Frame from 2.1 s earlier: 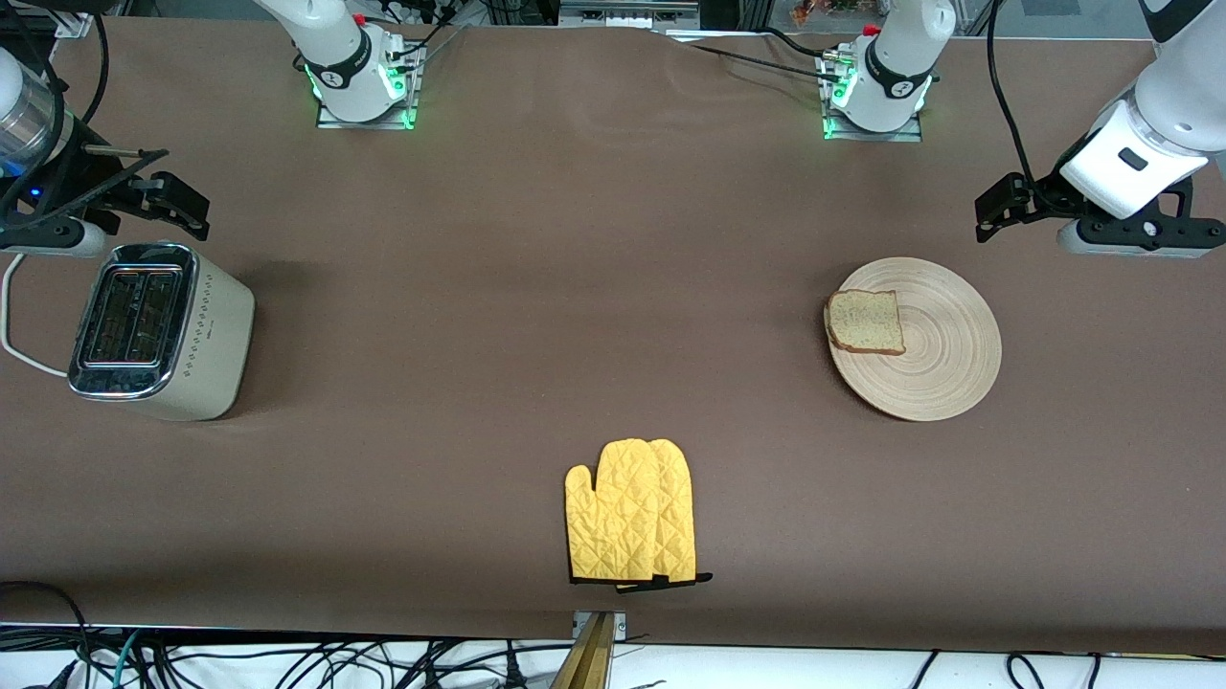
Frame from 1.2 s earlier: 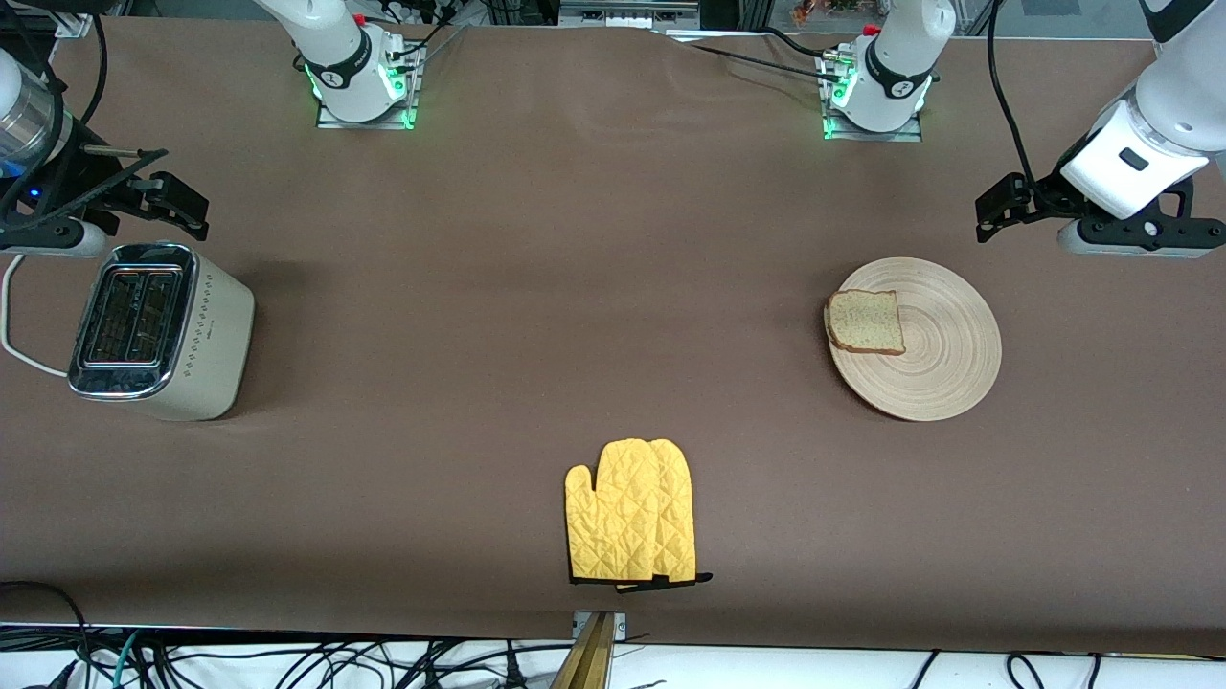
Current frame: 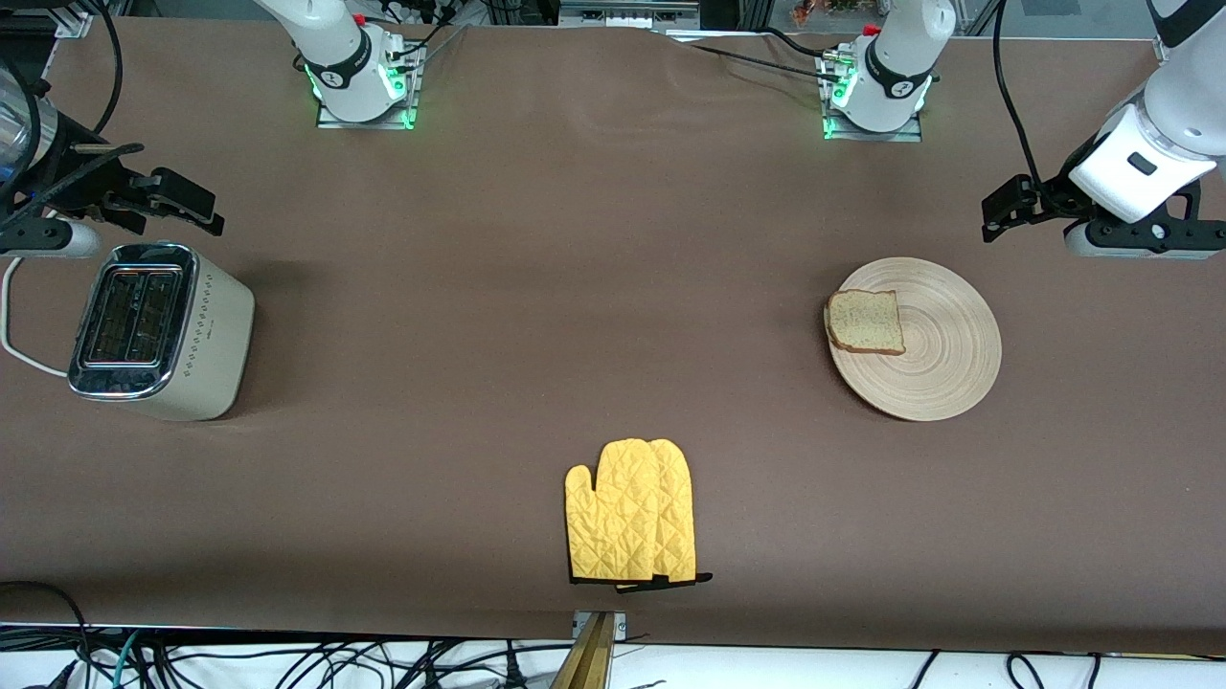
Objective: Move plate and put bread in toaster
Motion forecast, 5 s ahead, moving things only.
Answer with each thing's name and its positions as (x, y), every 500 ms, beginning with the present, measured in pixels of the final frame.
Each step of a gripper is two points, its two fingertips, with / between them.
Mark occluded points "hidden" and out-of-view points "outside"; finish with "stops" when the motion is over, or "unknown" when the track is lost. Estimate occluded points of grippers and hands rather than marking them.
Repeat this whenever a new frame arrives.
round wooden plate: (914, 339) (914, 339) (914, 339) (914, 339) (914, 339) (914, 339) (914, 339) (914, 339) (904, 339) (856, 341) (764, 329)
slice of bread: (866, 322) (866, 322) (866, 322) (866, 322) (866, 322) (866, 322) (866, 322) (866, 322) (855, 324) (804, 323) (715, 308)
robot's left gripper: (988, 234)/(1062, 236) (988, 235)/(1063, 237) (992, 236)/(1066, 238) (999, 240)/(1072, 240) (1057, 268)/(1117, 276) (1069, 300)/(1096, 311) (1007, 325)/(1020, 338) (976, 337)/(981, 344) (966, 338)/(967, 340) (916, 343)/(916, 344) (824, 339)/(824, 340)

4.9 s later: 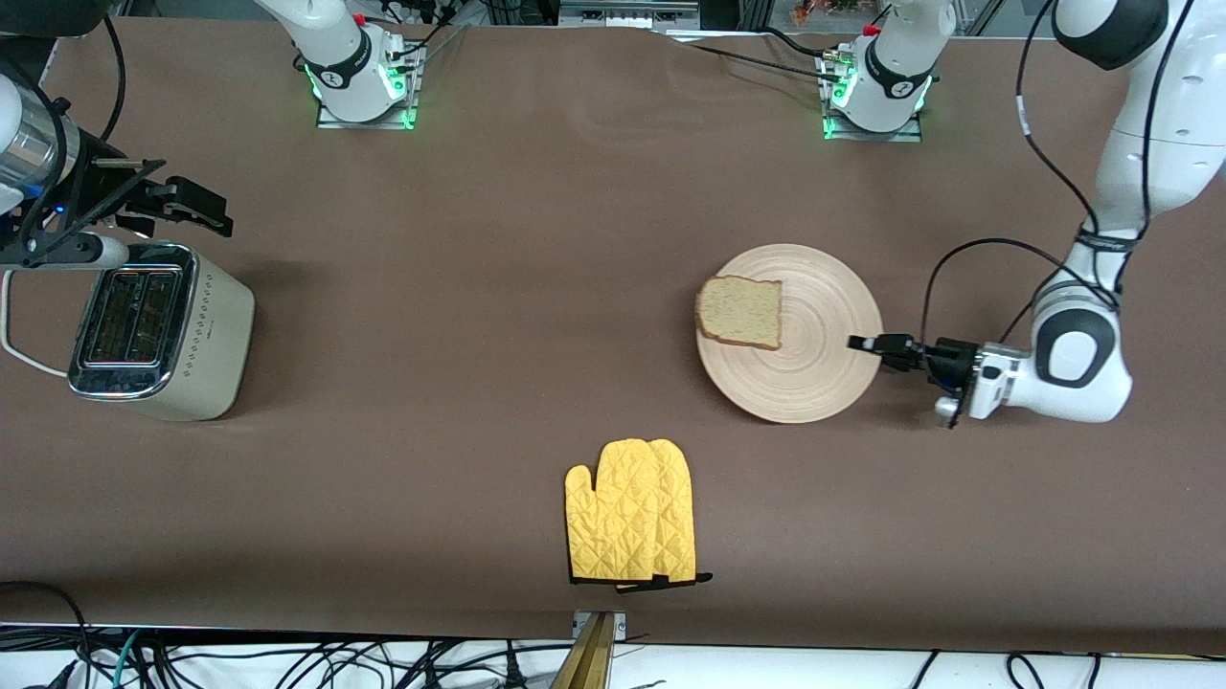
round wooden plate: (789, 333) (687, 320) (626, 325) stops
slice of bread: (739, 312) (641, 299) (584, 306) stops
robot's left gripper: (849, 341)/(850, 342) (744, 333)/(745, 335) (687, 335)/(688, 336) (679, 331)/(684, 335) (724, 335)/(743, 358) (866, 320)/(902, 360) (932, 249)/(1000, 281) (993, 233)/(1068, 253) (983, 229)/(1058, 247) stops
robot's right gripper: (155, 230)/(227, 230) (156, 230)/(227, 230) (154, 231)/(226, 230) (154, 228)/(227, 227) (172, 230)/(242, 231) (282, 260)/(346, 261) (393, 266)/(450, 272) (500, 272)/(551, 277) (524, 278)/(573, 284) (519, 286)/(561, 291) (523, 287)/(556, 291)

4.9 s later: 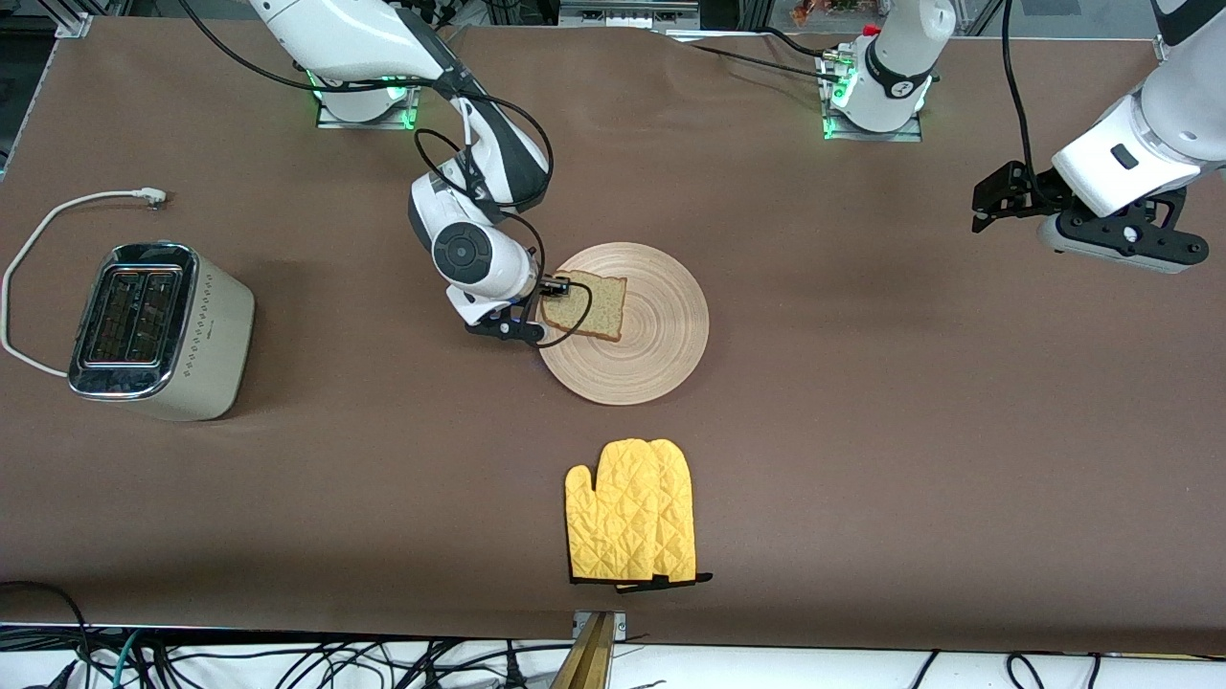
slice of bread: (584, 304) (582, 304) (580, 303) (547, 306) (478, 315) (408, 324) (324, 335) (201, 299) (154, 288) (122, 290) (112, 303)
robot's right gripper: (522, 287)/(557, 291) (531, 289)/(550, 291) (540, 290)/(542, 290) (534, 289)/(536, 289) (482, 289)/(484, 290) (379, 294)/(382, 295) (288, 303)/(290, 304) (161, 268)/(163, 269) (91, 251)/(94, 251) (56, 269)/(59, 270) (39, 276)/(42, 276)

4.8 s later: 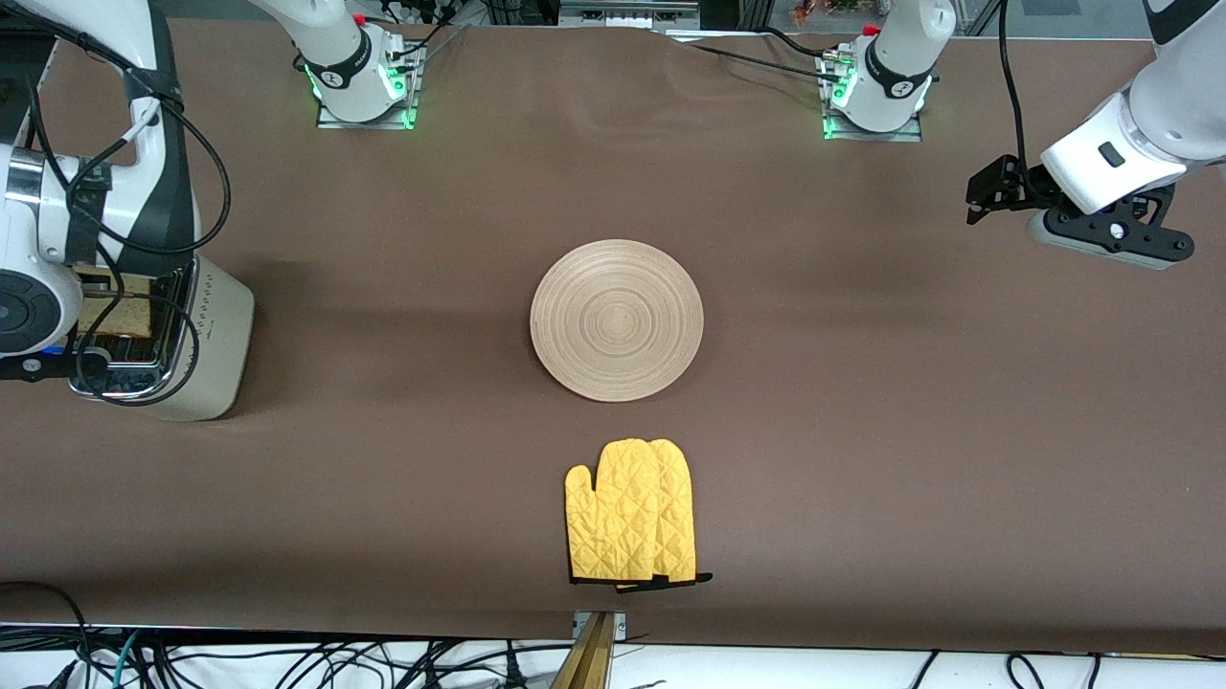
slice of bread: (111, 300) (113, 306) (116, 312) hidden hidden hidden hidden hidden hidden (136, 323) (136, 323)
robot's right gripper: (42, 278)/(46, 278) (44, 275)/(47, 275) (52, 283)/(55, 283) (62, 288)/(65, 288) (89, 295)/(91, 296) (90, 307)/(92, 308) (62, 309)/(65, 309) (83, 306)/(86, 307) (95, 306)/(109, 310) (67, 280)/(132, 303) (92, 246)/(167, 272)

